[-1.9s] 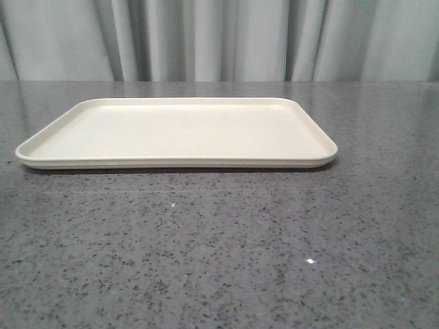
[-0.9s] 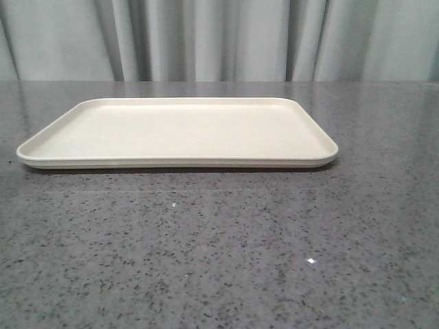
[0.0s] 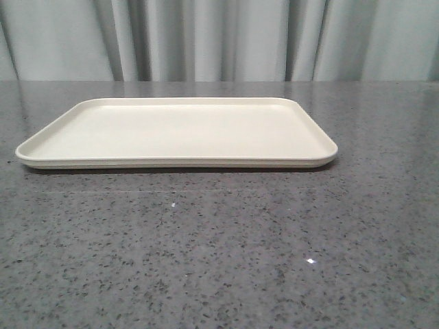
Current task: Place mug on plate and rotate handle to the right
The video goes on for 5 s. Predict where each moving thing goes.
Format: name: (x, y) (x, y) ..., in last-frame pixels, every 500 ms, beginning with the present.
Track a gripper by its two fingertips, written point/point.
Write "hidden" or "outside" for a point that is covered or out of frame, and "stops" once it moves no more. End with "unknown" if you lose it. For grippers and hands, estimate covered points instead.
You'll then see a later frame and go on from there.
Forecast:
white smiley mug with black handle: hidden hidden hidden hidden hidden (0, 26) (132, 15) (163, 75) (176, 91) (178, 97) (177, 99)
left gripper: outside outside outside outside outside outside outside (134, 57)/(126, 54) (147, 73)/(139, 71) (150, 80)/(141, 76) (153, 80)/(139, 77)

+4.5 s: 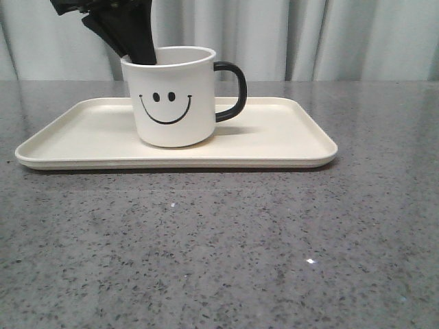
right gripper: outside outside outside outside outside outside outside outside outside (198, 21)/(235, 2) (193, 53)/(228, 34)

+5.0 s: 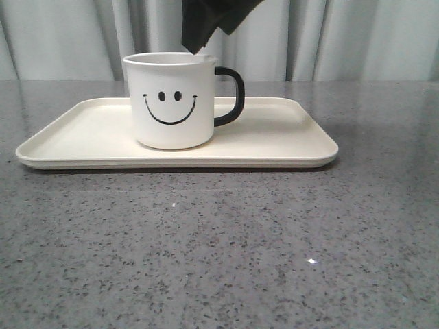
white smiley mug with black handle: (176, 100) (176, 100) (180, 99) (185, 97) (176, 44) (191, 38) (194, 58) (194, 72) (194, 85) (194, 92) (194, 92)
right gripper: (193, 53)/(228, 34) (189, 76)/(224, 56) (193, 82)/(211, 73) (196, 80)/(205, 75) (192, 25)/(200, 20) (207, 14)/(215, 10) (211, 36)/(219, 32) (212, 51)/(220, 47) (212, 63)/(220, 59) (212, 71)/(220, 66) (212, 71)/(221, 67)

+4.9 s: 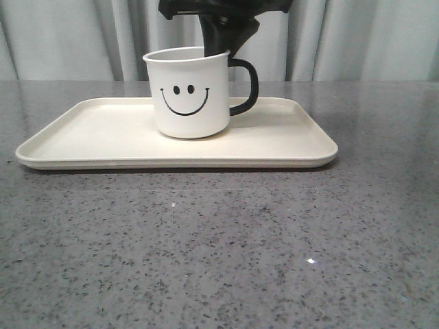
right gripper: (212, 71)/(220, 66) (211, 71)/(223, 68) (209, 72)/(226, 70) (208, 38)/(226, 36) outside outside outside outside outside outside outside

